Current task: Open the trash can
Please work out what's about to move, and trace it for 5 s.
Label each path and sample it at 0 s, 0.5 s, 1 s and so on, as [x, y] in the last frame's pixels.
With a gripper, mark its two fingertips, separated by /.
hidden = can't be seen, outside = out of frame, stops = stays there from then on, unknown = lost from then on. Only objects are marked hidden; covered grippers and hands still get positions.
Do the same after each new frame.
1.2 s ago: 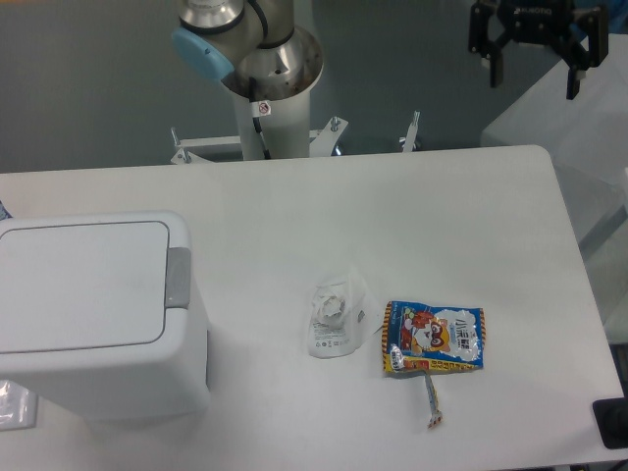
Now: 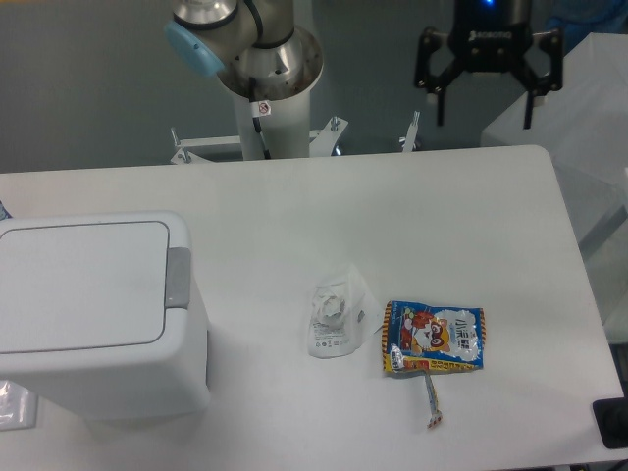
white trash can lid: [80, 286] [80, 286] [80, 286] [80, 286] [80, 286] [80, 286] [80, 286] [80, 286] [80, 286] [38, 268] [4, 269]
gripper: [526, 124]/[447, 122] [465, 166]/[386, 173] [390, 234]/[315, 244] [329, 263]/[255, 273] [286, 273]/[211, 282] [274, 277]/[200, 285] [266, 278]/[192, 286] [262, 278]/[188, 286] stops

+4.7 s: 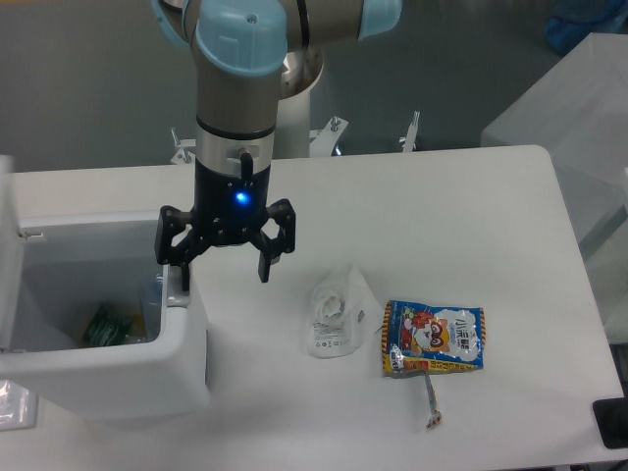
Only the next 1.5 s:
white trash can lid: [5, 253] [4, 275] stops
gripper: [262, 279]/[189, 287] [278, 276]/[199, 284] [443, 234]/[364, 260] [548, 189]/[468, 202]

